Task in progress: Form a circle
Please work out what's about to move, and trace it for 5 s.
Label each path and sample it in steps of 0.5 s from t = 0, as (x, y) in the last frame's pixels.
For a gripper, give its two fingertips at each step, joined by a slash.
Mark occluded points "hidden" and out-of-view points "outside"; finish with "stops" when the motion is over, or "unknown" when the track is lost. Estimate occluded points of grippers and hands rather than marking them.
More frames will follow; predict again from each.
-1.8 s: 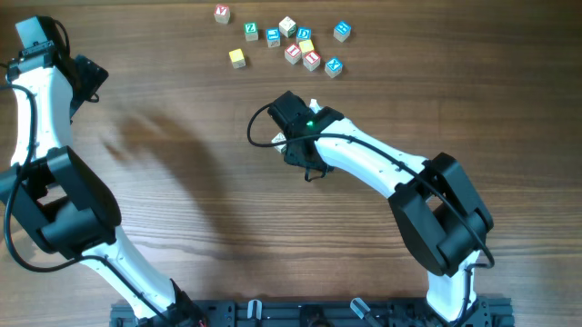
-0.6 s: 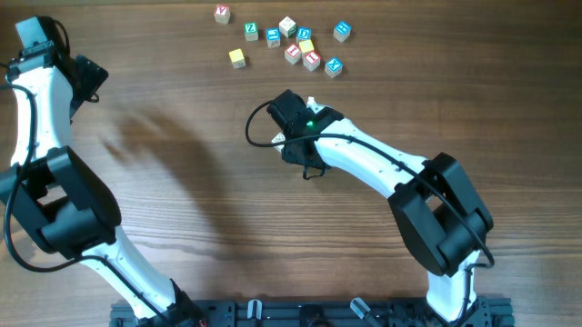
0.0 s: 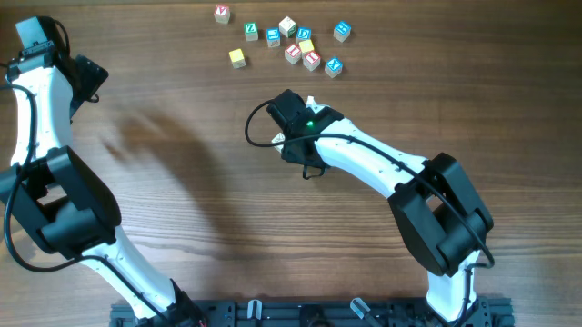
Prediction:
robot's right gripper: (299, 152)/(313, 155) (278, 80)/(303, 82) (314, 27)/(347, 27) (318, 29)/(361, 30) (322, 30)/(366, 25) (320, 35)/(360, 29) (325, 37)/(364, 33) (326, 38)/(365, 34) (324, 55)/(356, 50) (325, 65)/(351, 55) (327, 73)/(342, 66)

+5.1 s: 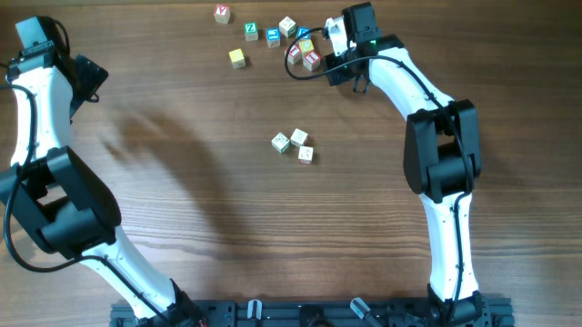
blue X letter block: hidden hidden (336, 73) (331, 84) (319, 95) (267, 137) (245, 170) (245, 177) (251, 179) hidden hidden
robot's right gripper: (326, 71)/(342, 63) (329, 66)/(338, 63) (330, 58)/(340, 55) (327, 79)/(336, 77) (314, 92)/(323, 90) (260, 136)/(269, 133) (232, 173)/(242, 167) (237, 174)/(247, 168) (243, 176)/(253, 170) (239, 175)/(249, 169) (238, 174)/(249, 168)

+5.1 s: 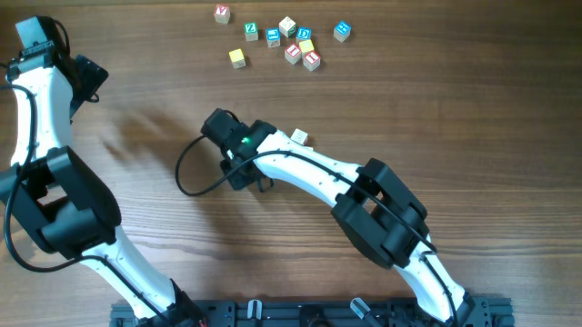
robot's right gripper: (239, 177)/(252, 170) (235, 180)/(257, 168) (225, 166)/(258, 148) (226, 156)/(264, 138) (234, 159)/(254, 149) (228, 176)/(249, 166) (229, 180)/(259, 166) (227, 182)/(264, 164) (229, 177)/(266, 160) (245, 159)/(284, 146) (225, 132)/(265, 134)

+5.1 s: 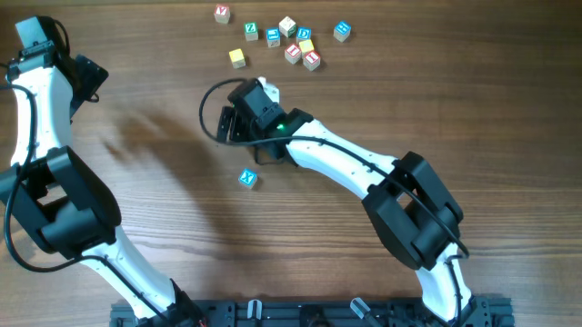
robot's right gripper: (222, 123)/(260, 135) (232, 110)/(250, 147) (233, 109)/(248, 148) (233, 109)/(248, 148) (234, 109)/(248, 148) (238, 105)/(251, 145) (232, 122)/(264, 147) (234, 149)/(278, 150) (254, 142)/(278, 138) (371, 80)/(413, 92) (392, 39)/(431, 58)

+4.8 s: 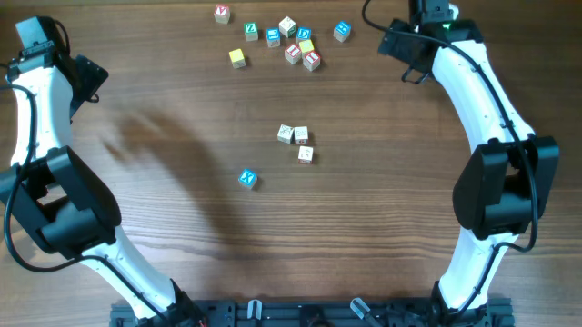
robot's left gripper: (66, 118)/(95, 84) (66, 117)/(95, 84) (60, 120)/(90, 87) (59, 120)/(89, 88) (99, 93)/(99, 93) (189, 97)/(190, 97) (257, 95)/(263, 94) (281, 107)/(285, 107) (279, 121)/(283, 121) (278, 126)/(281, 126) (276, 130)/(279, 130)

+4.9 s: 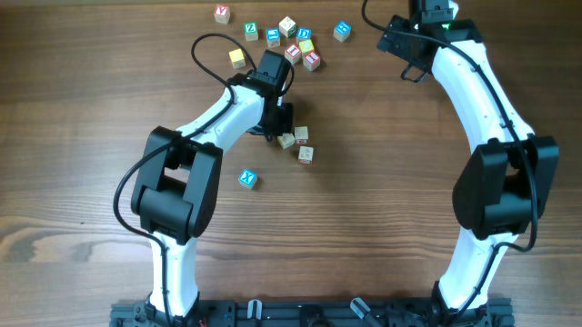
blue X letter block: (248, 179) (248, 179) (248, 179) (249, 181) (246, 182) (246, 182) hidden hidden hidden hidden (277, 162)
robot's left gripper: (276, 129)/(279, 129) (275, 132)/(279, 133) (235, 138)/(242, 137) (229, 177)/(254, 175) (239, 178)/(263, 178) (243, 183)/(258, 183) (252, 164)/(266, 166) (254, 163)/(274, 168) (266, 157)/(275, 159) (268, 156)/(283, 159) (276, 160)/(287, 163)

